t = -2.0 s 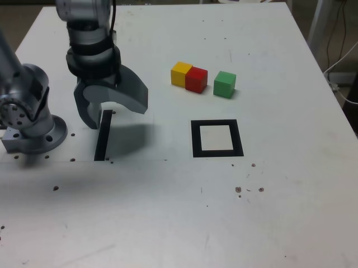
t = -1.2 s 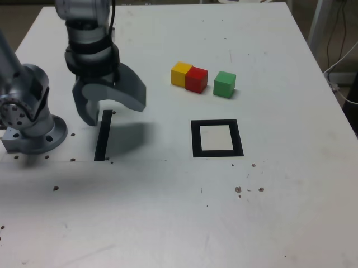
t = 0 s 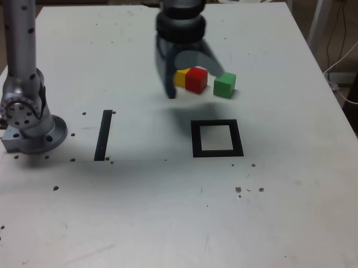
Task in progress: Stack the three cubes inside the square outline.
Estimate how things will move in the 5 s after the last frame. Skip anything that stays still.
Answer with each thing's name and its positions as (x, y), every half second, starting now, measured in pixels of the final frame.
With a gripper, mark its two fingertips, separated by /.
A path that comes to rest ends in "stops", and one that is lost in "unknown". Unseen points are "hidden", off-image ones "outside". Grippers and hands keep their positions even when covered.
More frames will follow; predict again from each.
red cube: (196, 80) (196, 80) (196, 80) (196, 80) (196, 80) hidden hidden hidden hidden (201, 73) (205, 92)
gripper: (217, 86)/(174, 91) (209, 77)/(174, 87) (203, 76)/(174, 84) (209, 78)/(183, 86) (212, 83)/(188, 91) (215, 82)/(193, 89) (204, 89)/(195, 92) (203, 88)/(195, 91) (204, 85)/(195, 88) (207, 82)/(196, 84) (210, 105)/(196, 105)

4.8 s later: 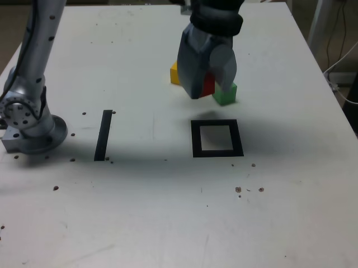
red cube: (204, 84) (207, 105) (211, 119) (213, 129) stops
gripper: (208, 93)/(195, 94) (211, 117)/(197, 116) (218, 134)/(203, 132) (244, 143)/(199, 136) (239, 122)/(193, 118) (221, 68)/(184, 77) (207, 58)/(170, 63) (210, 75)/(169, 68) (201, 85)/(167, 76) (183, 86)/(170, 83) (184, 88)/(172, 85)

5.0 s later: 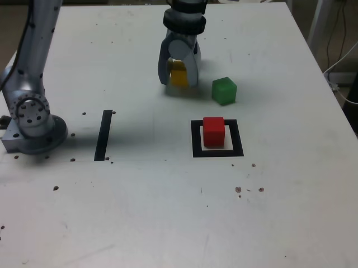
yellow cube: (180, 73) (185, 71) (195, 75) (207, 97) (214, 113) stops
gripper: (184, 88)/(172, 85) (190, 85)/(178, 82) (202, 92)/(187, 90) (215, 115)/(198, 114) (220, 131)/(204, 129) (227, 132)/(205, 129) (252, 136)/(202, 128) (242, 100)/(194, 99) (246, 84)/(205, 87) (230, 98)/(211, 99) (222, 98)/(212, 98)

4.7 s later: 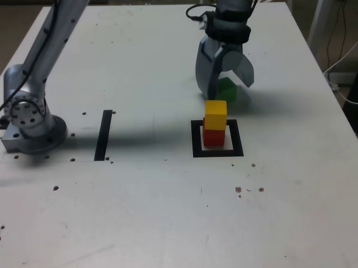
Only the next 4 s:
green cube: (224, 91) (222, 90) (220, 90) (214, 59) (220, 80) (216, 91) (215, 98) stops
gripper: (222, 97)/(212, 98) (222, 98)/(212, 98) (219, 96)/(209, 96) (217, 66)/(204, 65) (225, 87)/(210, 85) (220, 99)/(205, 96) (251, 108)/(201, 98) (251, 90)/(199, 83) (202, 73)/(150, 67)

